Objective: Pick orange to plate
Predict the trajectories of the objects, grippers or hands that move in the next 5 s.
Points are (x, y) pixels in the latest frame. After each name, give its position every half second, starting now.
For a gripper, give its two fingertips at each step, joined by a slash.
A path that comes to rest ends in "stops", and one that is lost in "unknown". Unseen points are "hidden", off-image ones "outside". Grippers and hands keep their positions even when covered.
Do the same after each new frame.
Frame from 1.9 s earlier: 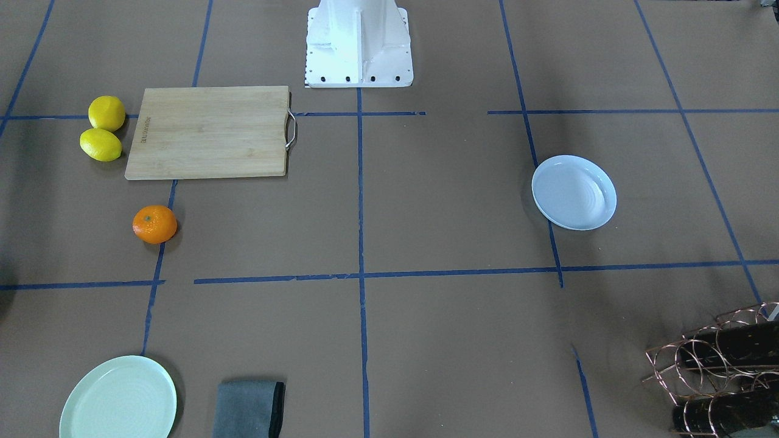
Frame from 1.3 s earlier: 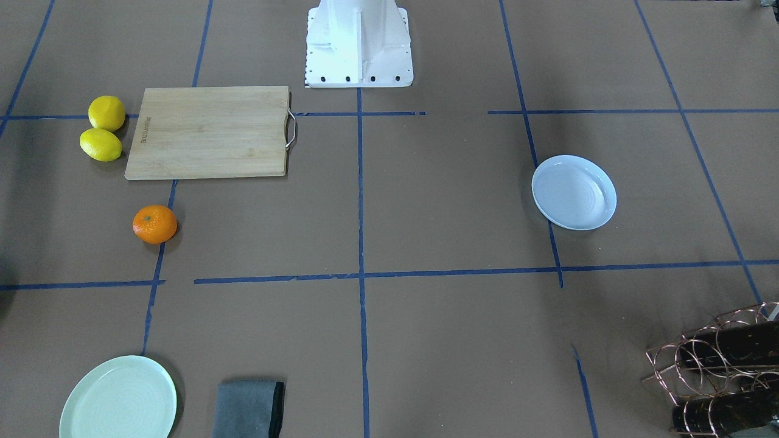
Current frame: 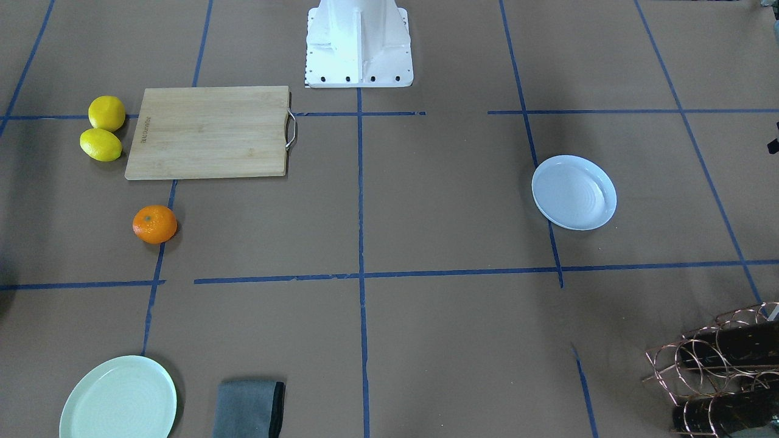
pale blue plate: (573, 192) (573, 192) (573, 192) (573, 192) (565, 191) (555, 190) (545, 189) (465, 191) (385, 193) (360, 194) (359, 195)
robot's left gripper: outside/(776, 151) (750, 171)/(711, 152) (669, 182)/(633, 170) (630, 192)/(594, 183) (621, 197)/(588, 189) (605, 196)/(598, 194) (574, 191)/(573, 191) (461, 190)/(460, 190) (405, 188)/(404, 188) (398, 191)/(397, 191) (405, 187)/(388, 186)

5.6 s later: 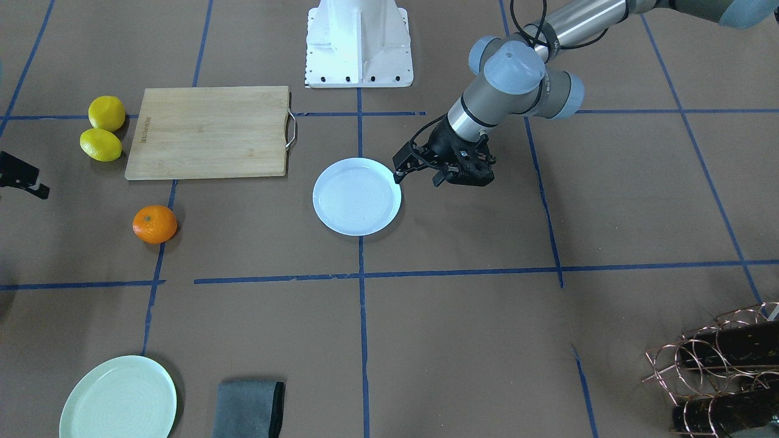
orange: (155, 224) (155, 224) (155, 224) (155, 224) (155, 224) (155, 224) (155, 224) (154, 224) (165, 221) (211, 210) (291, 202)
robot's left gripper: (431, 184)/(395, 180) (437, 186)/(401, 183) (437, 186)/(402, 183) (437, 185)/(401, 182) (436, 184)/(401, 181) (436, 183)/(400, 179) (435, 182)/(399, 178) (434, 180)/(398, 177) (433, 179)/(397, 176) (436, 173)/(401, 168) (468, 162)/(433, 155)
robot's right gripper: (48, 194)/(4, 201) (146, 203)/(103, 208) (169, 210)/(127, 214) (173, 215)/(130, 219) (179, 224)/(135, 228) (178, 230)/(134, 233) (179, 229)/(136, 231) (179, 227)/(137, 230) (180, 225)/(145, 227) (246, 214)/(211, 211) (343, 206)/(310, 200)

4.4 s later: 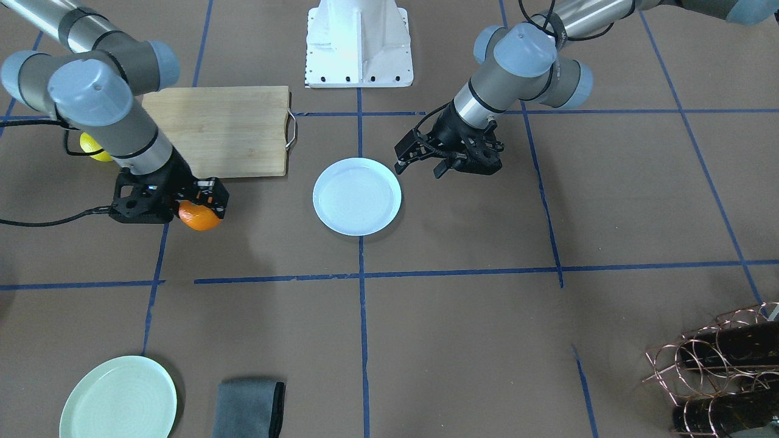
orange: (200, 212) (280, 203) (339, 196) (346, 194) (351, 194) stops
robot's left gripper: (433, 175)/(398, 171) (465, 163)/(430, 156) (471, 163)/(436, 155) (471, 164)/(436, 157) (471, 164)/(435, 157) (471, 164)/(436, 157) (471, 163)/(436, 156) (471, 162)/(436, 156) (471, 162)/(436, 155) (471, 162)/(436, 155) (492, 166)/(456, 159)
robot's right gripper: (230, 216)/(195, 215) (334, 205)/(301, 200) (362, 208)/(330, 202) (370, 205)/(338, 200) (371, 204)/(340, 199) (376, 206)/(344, 201) (376, 206)/(344, 201) (375, 207)/(343, 201) (378, 205)/(339, 198) (369, 189)/(328, 184) (295, 177)/(253, 171)

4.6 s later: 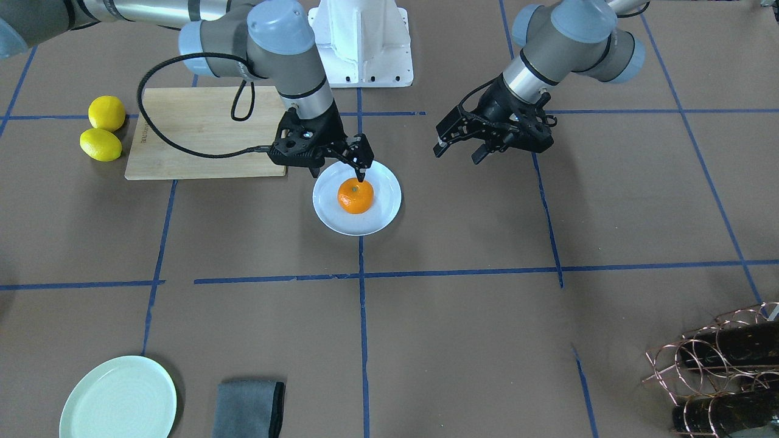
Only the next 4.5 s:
robot's left gripper: (471, 162)/(436, 155) (502, 169)/(466, 162) (611, 186)/(571, 175) outside/(747, 166) outside outside outside outside outside outside
robot's right gripper: (364, 185)/(323, 180) (279, 180)/(237, 174) (166, 199)/(117, 196) (29, 194)/outside outside outside outside outside outside outside

